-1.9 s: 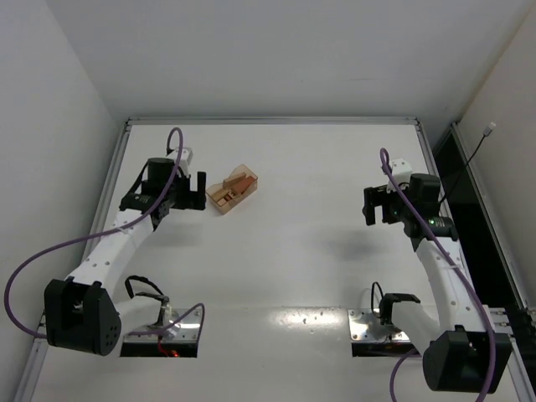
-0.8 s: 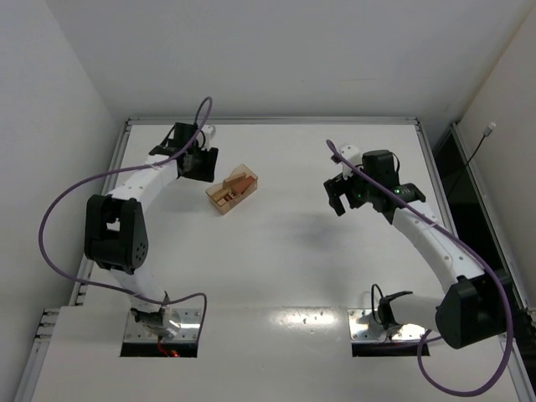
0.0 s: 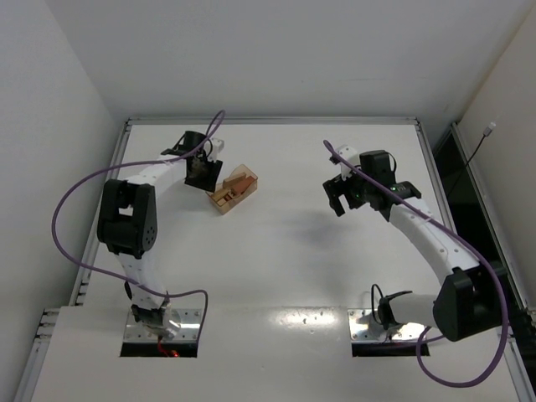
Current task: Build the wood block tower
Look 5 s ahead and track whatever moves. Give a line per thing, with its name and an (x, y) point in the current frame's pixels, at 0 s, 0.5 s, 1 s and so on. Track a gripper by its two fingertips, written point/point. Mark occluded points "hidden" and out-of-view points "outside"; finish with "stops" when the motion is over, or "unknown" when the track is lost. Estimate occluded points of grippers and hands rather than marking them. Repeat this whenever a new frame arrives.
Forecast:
translucent amber plastic box: (232, 188) (229, 179) (217, 177) (231, 174) (244, 194) (253, 214) (249, 215) (246, 217) (245, 203) (229, 187) (229, 183)
long light wood block: (234, 179) (228, 173) hidden hidden (250, 199) (258, 215) (256, 217) (261, 225) (276, 227) (277, 232) (277, 232)
long reddish-brown block: (242, 185) (234, 170) (224, 167) (242, 170) (257, 193) (266, 217) (263, 220) (268, 229) (272, 237) stops
light wood cylinder: (221, 194) (220, 187) hidden hidden hidden hidden hidden hidden hidden hidden (262, 229)
small wood cube: (222, 202) (226, 193) hidden hidden hidden hidden hidden hidden hidden hidden (221, 227)
small wood cube: (229, 198) (230, 186) hidden hidden hidden hidden hidden hidden hidden hidden hidden
small wood cube: hidden (234, 180) hidden hidden hidden hidden hidden hidden (253, 198) stops
robot's left gripper: (205, 188)/(214, 191) (214, 189)/(214, 189) (204, 187)/(204, 187) (223, 185)/(223, 185) (229, 198)/(229, 198) (240, 222)/(240, 222) (233, 222)/(233, 222) (234, 218)/(234, 218) (233, 205)/(233, 205) (219, 192)/(219, 192) (216, 194)/(216, 194)
robot's right gripper: (331, 204)/(351, 190) (332, 204)/(352, 189) (333, 203)/(354, 189) (338, 201)/(359, 187) (343, 200)/(366, 187) (346, 199)/(369, 186) stops

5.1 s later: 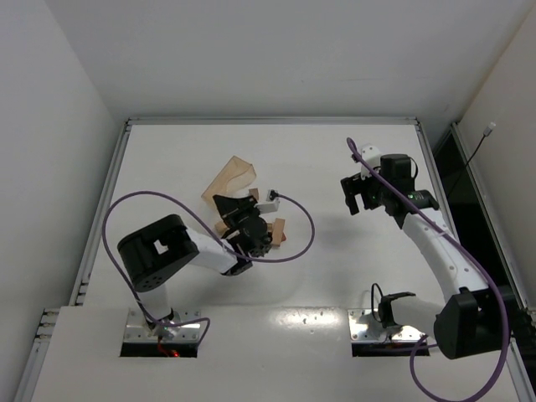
translucent amber plastic box: (229, 182) (249, 181) (210, 152) (183, 148) (159, 146) (151, 149) (146, 152) (146, 152) (146, 152) hidden (146, 152)
robot's left gripper: (217, 196)/(217, 196) (231, 199)/(231, 199) (195, 164)/(195, 164) (145, 158)/(145, 158) (150, 157)/(150, 157) (139, 161)/(139, 161) (130, 168)/(147, 166) (118, 138)/(140, 135) (171, 158)/(193, 163) (184, 177)/(204, 182) (194, 182)/(213, 186)
robot's right gripper: (347, 201)/(370, 189) (346, 202)/(369, 190) (344, 202)/(367, 190) (340, 202)/(362, 191) (337, 204)/(357, 193) (336, 205)/(356, 194) (335, 205)/(356, 194) (335, 204)/(356, 193) (295, 228)/(304, 202) (290, 246)/(283, 222) (278, 234)/(282, 221)

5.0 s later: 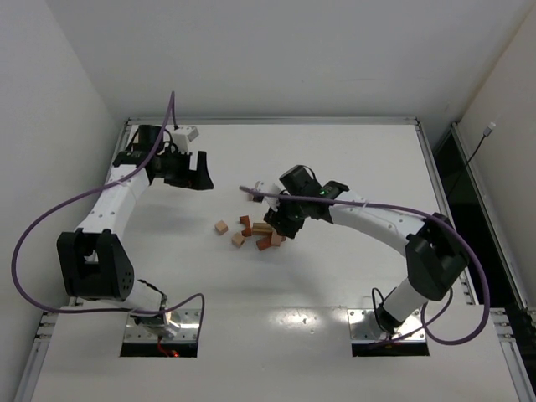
long light wood block: (277, 232) (277, 232) (279, 232) (280, 232) (280, 216) (279, 200) (277, 211) (276, 211) (276, 211) (276, 211) hidden
robot's right gripper: (279, 233)/(283, 221) (273, 224)/(287, 220) (270, 235)/(284, 233) (273, 242)/(283, 240) (276, 235)/(282, 234) (273, 209)/(279, 209) (273, 219)/(280, 219) (270, 219)/(286, 218) (261, 226)/(265, 209) (274, 242)/(272, 227) (274, 248)/(272, 236)

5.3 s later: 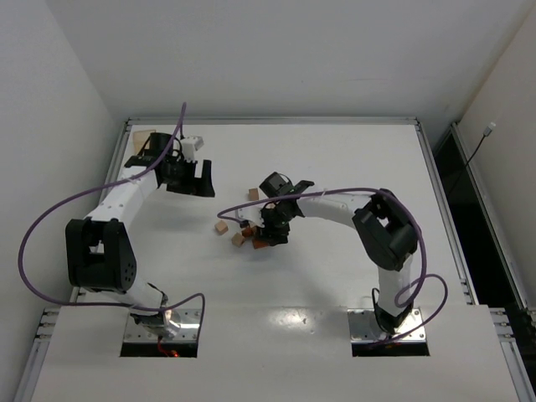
long reddish-brown block: (266, 240) (266, 242) (265, 231) (276, 213) (292, 207) (291, 214) stops
robot's left gripper: (194, 191)/(215, 195) (192, 192)/(212, 195) (191, 192)/(211, 195) (186, 185)/(208, 188) stops
robot's right gripper: (270, 244)/(268, 233) (271, 250)/(269, 240) (270, 251)/(269, 245) (283, 198)/(288, 195) (290, 214)/(295, 214) (289, 218)/(294, 219) (284, 217)/(295, 217) (294, 193)/(298, 193) (303, 209)/(303, 209) (302, 215)/(302, 215) (299, 215)/(300, 215)

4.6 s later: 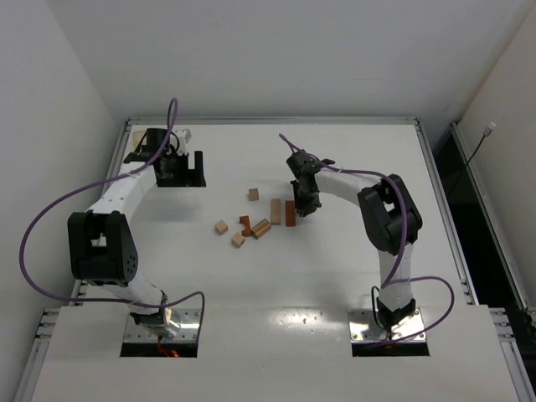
robot's left gripper: (182, 185)/(205, 185) (182, 185)/(205, 185) (183, 187)/(206, 186) (182, 187)/(205, 187) (182, 187)/(205, 187) (182, 187)/(206, 187) (189, 191)/(212, 193) (218, 215)/(233, 225) (213, 218)/(226, 228) (215, 222)/(227, 232) (222, 223)/(227, 227)
robot's right gripper: (301, 215)/(302, 215) (298, 215)/(299, 215) (296, 214)/(297, 214) (294, 213)/(295, 213) (291, 214)/(293, 214) (289, 215)/(294, 214) (304, 197)/(311, 196) (326, 198)/(345, 190) (332, 195)/(352, 186) (332, 198)/(351, 191) (331, 200)/(349, 192)

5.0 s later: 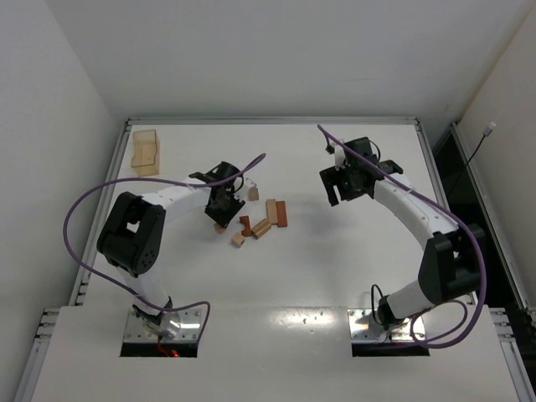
small wood cube: (220, 227) (219, 219) (234, 201) (262, 199) (269, 204) (273, 206) stops
robot's left gripper: (223, 223)/(227, 227) (221, 220)/(226, 222) (236, 195)/(242, 196) (264, 197)/(270, 197) (272, 207)/(278, 207) (275, 202)/(281, 202) (274, 202)/(280, 202) (273, 202)/(279, 202) (274, 203)/(280, 203) (274, 204)/(283, 204) (274, 202)/(288, 203)
robot's right gripper: (331, 200)/(349, 192) (333, 199)/(351, 192) (333, 198)/(351, 191) (334, 197)/(357, 191) (351, 189)/(380, 189) (348, 189)/(376, 189) (348, 189)/(376, 191) stops

